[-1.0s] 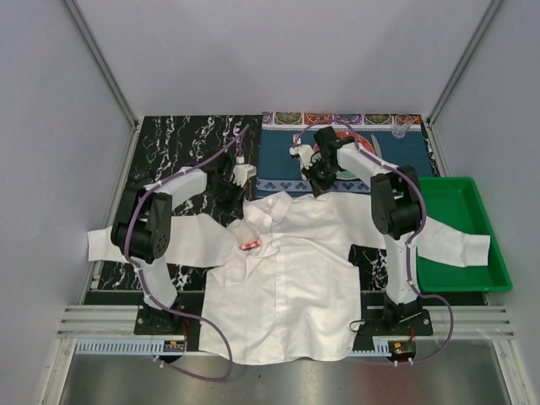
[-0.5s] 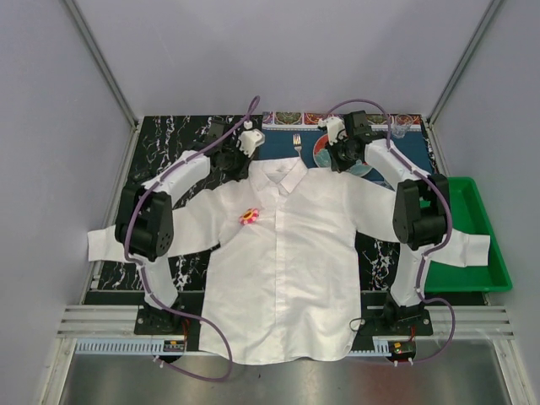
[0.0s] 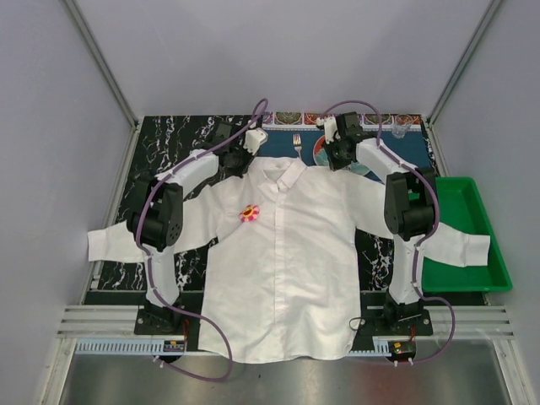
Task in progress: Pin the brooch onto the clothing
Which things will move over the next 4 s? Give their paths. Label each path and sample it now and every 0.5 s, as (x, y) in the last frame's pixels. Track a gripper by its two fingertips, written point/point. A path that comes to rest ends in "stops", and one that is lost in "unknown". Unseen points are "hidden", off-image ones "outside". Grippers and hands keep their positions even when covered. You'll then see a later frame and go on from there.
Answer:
robot's left gripper: (245, 171)/(245, 171) (229, 159)/(243, 169) (196, 203)/(208, 213) (186, 210)/(196, 215) (183, 209)/(195, 214) (214, 197)/(224, 201) (222, 201)/(235, 200) (219, 192)/(235, 189) (175, 138)/(201, 143)
robot's right gripper: (333, 167)/(333, 167) (328, 168)/(347, 159) (303, 225)/(310, 213) (317, 277)/(319, 271) (320, 277)/(323, 265) (278, 265)/(280, 258) (277, 256)/(279, 249) (272, 270)/(274, 257) (326, 170)/(348, 155)

